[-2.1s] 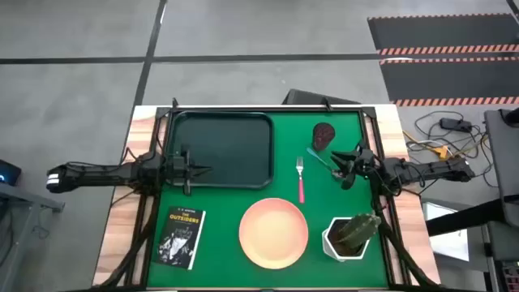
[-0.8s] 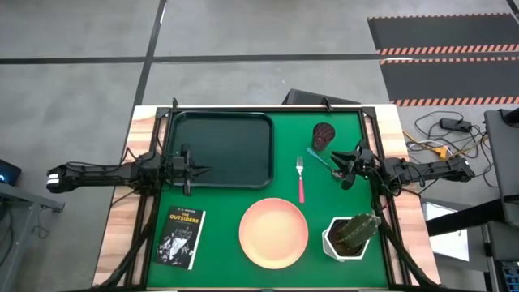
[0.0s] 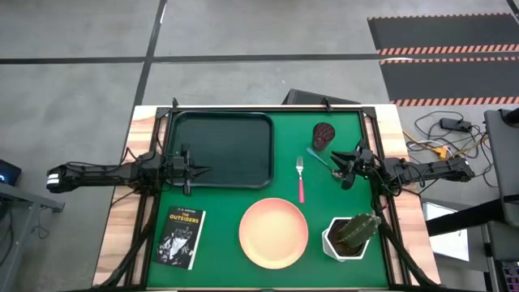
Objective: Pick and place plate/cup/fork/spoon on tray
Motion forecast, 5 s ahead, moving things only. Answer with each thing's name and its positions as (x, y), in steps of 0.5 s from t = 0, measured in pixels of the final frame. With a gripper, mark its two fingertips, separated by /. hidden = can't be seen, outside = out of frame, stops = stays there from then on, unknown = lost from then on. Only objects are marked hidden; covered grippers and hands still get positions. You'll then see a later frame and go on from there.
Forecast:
dark red cup: (323, 136) (323, 136) (323, 136) (323, 136) (323, 136) (323, 136) (323, 136) (323, 136) (324, 134) (320, 124) (288, 113)
robot's left gripper: (213, 170)/(213, 170) (213, 170)/(213, 170) (210, 157)/(210, 157) (203, 142)/(203, 142) (206, 128)/(206, 128) stops
robot's right gripper: (327, 159)/(329, 156) (327, 160)/(328, 158) (329, 156)/(329, 154) (322, 141)/(324, 139) (319, 124)/(321, 122) (310, 123)/(312, 122) (312, 131)/(314, 130) (308, 135)/(316, 131) (311, 137)/(312, 136) (313, 124)/(313, 124) (279, 117)/(279, 117)

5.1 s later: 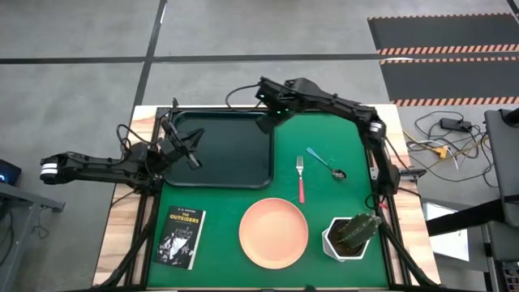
dark red cup: (281, 111) (263, 116) (258, 119) stops
robot's left gripper: (204, 129)/(204, 129) (204, 129)/(204, 129) (204, 129)/(204, 129) (204, 129)/(204, 129) (204, 129)/(204, 129) (209, 136)/(209, 136) (211, 149)/(211, 149) (222, 169)/(222, 169) (249, 189)/(249, 189) (246, 209)/(246, 209) (248, 208)/(248, 208)
robot's right gripper: (274, 116)/(274, 116) (258, 119)/(258, 119) (256, 124)/(256, 124) (253, 125)/(256, 122) (251, 130)/(254, 125) (252, 166)/(253, 161) (268, 167)/(269, 163) (293, 164)/(294, 160) (313, 165)/(313, 161) (324, 161)/(324, 157) (324, 161)/(325, 156)

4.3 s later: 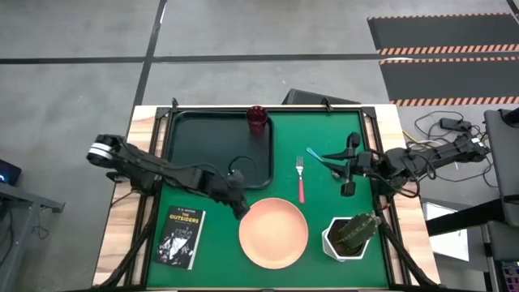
peach plate: (273, 233) (273, 233) (273, 233) (273, 233) (273, 233) (274, 234) (266, 222) (244, 187) (218, 147) (209, 143) (205, 143)
robot's left gripper: (244, 201)/(244, 201) (248, 210)/(248, 210) (246, 206)/(248, 208) (248, 203)/(253, 209) (250, 208)/(254, 213) (252, 210)/(252, 210) (248, 197)/(248, 198) (213, 153)/(213, 153) (188, 140)/(188, 140) (177, 138)/(177, 138) (175, 140)/(175, 140)

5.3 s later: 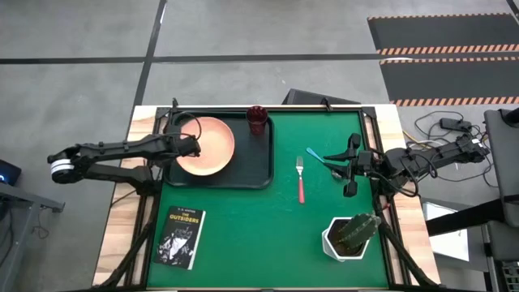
robot's left gripper: (174, 140)/(176, 141) (197, 141)/(200, 142) (202, 147)/(205, 148) (198, 144)/(202, 145) (218, 142)/(221, 145) (221, 144)/(223, 147) stops
robot's right gripper: (323, 163)/(323, 159) (323, 163)/(323, 159) (323, 163)/(323, 159) (322, 163)/(323, 160) (322, 163)/(323, 160) (314, 164)/(314, 161) (298, 161)/(300, 158) (293, 163)/(295, 161) (297, 176)/(299, 174) (296, 180)/(302, 177) (296, 181)/(302, 178)

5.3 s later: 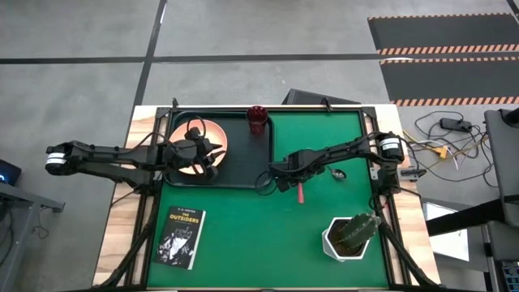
pink-handled fork: (300, 179) (299, 180) (296, 178) (279, 168) (260, 163) (256, 167) (257, 170) (253, 170) (253, 168) (252, 168) (246, 163)
robot's left gripper: (221, 147)/(223, 150) (221, 147)/(223, 151) (221, 147)/(223, 151) (223, 152)/(225, 155) (230, 164)/(230, 168) (233, 161)/(234, 166) (236, 156)/(237, 166) (244, 154)/(245, 163) (249, 152)/(249, 152) (248, 150)/(248, 150) (245, 143)/(245, 143)
robot's right gripper: (295, 179)/(299, 177) (295, 178)/(297, 178) (293, 177)/(293, 176) (279, 164)/(280, 164) (254, 157)/(255, 157) (255, 163)/(256, 162) (254, 165)/(255, 164) (251, 165)/(251, 164) (251, 164)/(251, 163) (249, 164)/(253, 160) (258, 172)/(264, 163)

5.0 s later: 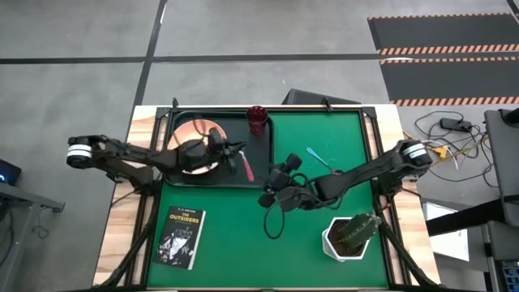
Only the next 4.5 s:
pink-handled fork: (246, 163) (238, 152) (239, 155) (240, 159) (241, 161) (241, 161) (241, 161) (240, 155) stops
robot's left gripper: (245, 143)/(245, 143) (240, 134)/(240, 134) (242, 136)/(242, 136) (242, 135)/(242, 136) (245, 142)/(247, 144) (242, 159)/(242, 159) (243, 160)/(243, 160) (240, 153)/(240, 153) (243, 147)/(243, 147) (232, 141)/(232, 142)
robot's right gripper: (258, 172)/(264, 163) (286, 165)/(292, 156) (304, 158)/(309, 149) (305, 158)/(309, 149) (305, 158)/(309, 149) (305, 157)/(309, 149) (305, 157)/(309, 149) (305, 157)/(309, 149) (304, 158)/(309, 149) (281, 149)/(282, 146)

